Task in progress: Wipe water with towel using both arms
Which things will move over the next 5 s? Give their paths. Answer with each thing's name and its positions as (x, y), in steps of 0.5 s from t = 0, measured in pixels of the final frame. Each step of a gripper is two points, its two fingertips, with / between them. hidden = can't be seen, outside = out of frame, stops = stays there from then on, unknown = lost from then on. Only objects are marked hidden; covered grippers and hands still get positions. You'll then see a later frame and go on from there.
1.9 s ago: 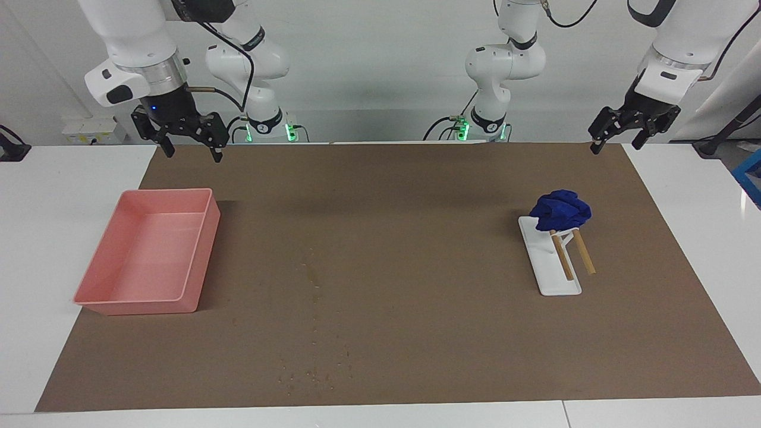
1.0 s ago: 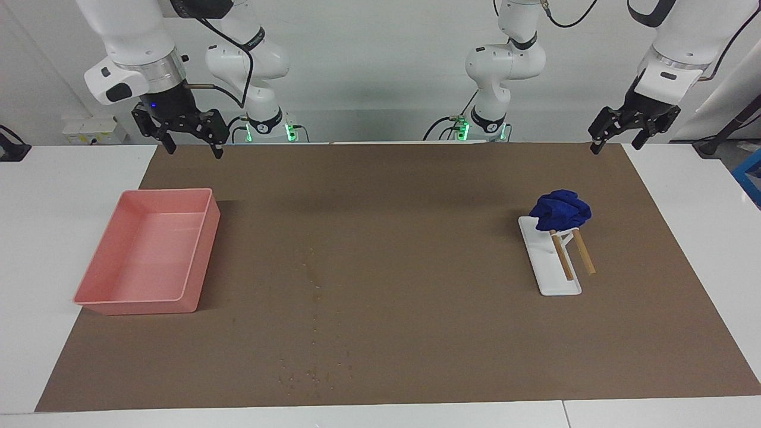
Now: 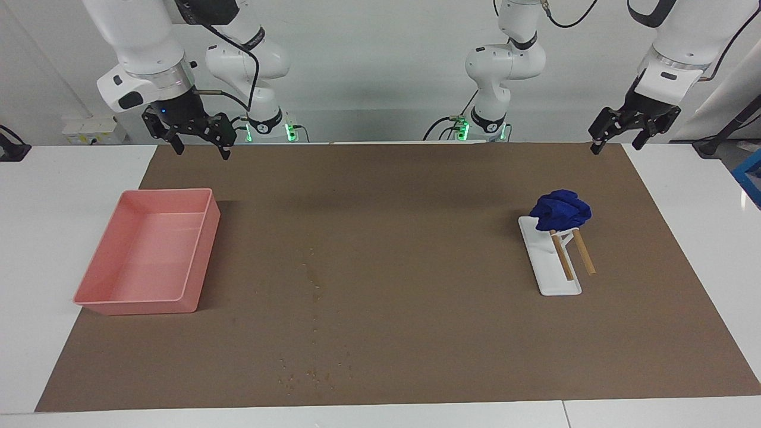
blue towel: (560, 210) (560, 210) (560, 210) (560, 210) (560, 210) (560, 210) (560, 210) (560, 210) (549, 204) (500, 193) (438, 183)
robot's left gripper: (597, 151)/(636, 147) (597, 152)/(636, 147) (599, 157)/(637, 153) (600, 174)/(636, 170) (589, 193)/(621, 186) (581, 210)/(605, 198) (574, 215)/(590, 206) (575, 213)/(579, 210) (574, 196)/(576, 194) (521, 180)/(522, 177) (451, 165)/(451, 162)
robot's right gripper: (183, 151)/(225, 156) (180, 151)/(222, 156) (181, 152)/(224, 157) (183, 152)/(225, 158) (184, 152)/(226, 158) (184, 152)/(226, 157) (185, 152)/(227, 157) (185, 152)/(227, 157) (185, 153)/(226, 159) (231, 155)/(266, 161) (302, 155)/(326, 165)

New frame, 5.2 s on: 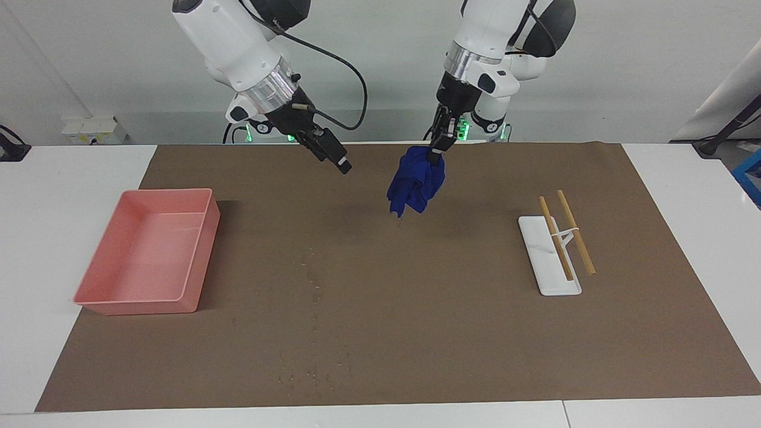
blue towel: (416, 180) (386, 168) (379, 165) (380, 167) (376, 172) (355, 203) (327, 260) (307, 319) (307, 342) (309, 338) (307, 309)
robot's left gripper: (429, 160)/(429, 157) (399, 145)/(398, 143) (390, 143)/(389, 141) (390, 144)/(389, 142) (397, 148)/(391, 141) (451, 170)/(443, 151) (510, 180)/(516, 158) (570, 171)/(592, 157) (595, 170)/(630, 162) (610, 180)/(651, 177) (606, 179)/(645, 178)
robot's right gripper: (327, 160)/(348, 171) (351, 164)/(369, 178) (364, 157)/(378, 175) (376, 167)/(378, 170) (372, 171)/(374, 174) (351, 195)/(352, 199) (320, 258)/(322, 261) (305, 323)/(306, 327) (303, 340)/(304, 344) (305, 334)/(307, 338) (304, 308)/(306, 311)

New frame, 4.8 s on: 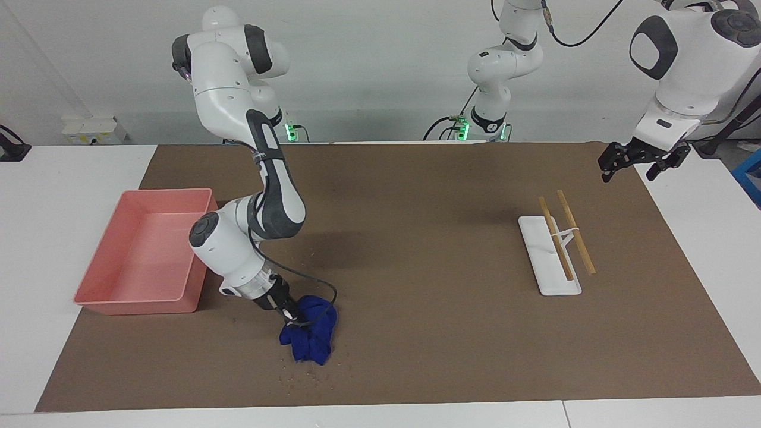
blue towel: (309, 329) (305, 287) (298, 244) (298, 229) (299, 234) (284, 253) (229, 250) (168, 237) (153, 232) (170, 233) (172, 232)
robot's left gripper: (607, 179)/(648, 177) (598, 180)/(637, 179) (589, 181)/(627, 179) stops
robot's right gripper: (305, 323)/(306, 326) (301, 282)/(303, 285) (293, 239)/(295, 241) (293, 222)/(295, 224) (300, 230)/(302, 232) (285, 255)/(288, 258) (229, 241)/(232, 244) (154, 231)/(157, 234) (149, 231)/(152, 233) (157, 224)/(169, 231) (144, 211)/(177, 218)

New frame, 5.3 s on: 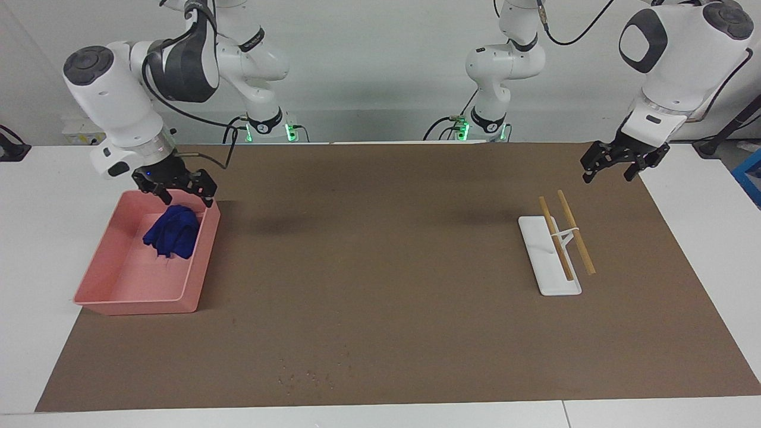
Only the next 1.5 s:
robot's right gripper: (172, 200)/(211, 202) (183, 167)/(225, 169) (186, 164)/(228, 167) (181, 159)/(223, 163)

